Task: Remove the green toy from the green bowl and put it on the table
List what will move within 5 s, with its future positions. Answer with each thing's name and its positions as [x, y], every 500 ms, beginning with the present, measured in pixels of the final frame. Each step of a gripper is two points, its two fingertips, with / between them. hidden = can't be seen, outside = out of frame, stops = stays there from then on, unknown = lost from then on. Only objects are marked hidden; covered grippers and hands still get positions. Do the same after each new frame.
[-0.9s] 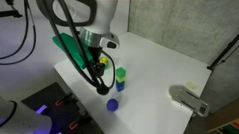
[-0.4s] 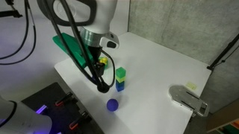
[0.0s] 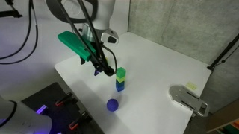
gripper: [95, 75]/[83, 65] [100, 64]/[89, 56] [105, 59]/[95, 52] [106, 57]/[97, 51] [105, 56]/[98, 51] [104, 56]/[98, 51] [102, 60]/[96, 54] [99, 60]/[93, 56] [100, 61]/[94, 57] [98, 63]/[93, 60] [98, 61]/[95, 59]

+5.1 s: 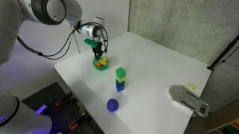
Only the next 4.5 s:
small teal-green toy: [97, 58] [105, 54] [112, 60] [117, 67] [117, 78] stops
gripper: [99, 59]/[96, 57] [106, 53]/[104, 52] [115, 60]/[114, 58] [119, 68]/[117, 66] [120, 66]/[115, 62] [119, 58]/[114, 54] [117, 52]/[111, 48] [113, 50]/[106, 45] [109, 40]/[102, 36] [102, 29]/[94, 25]

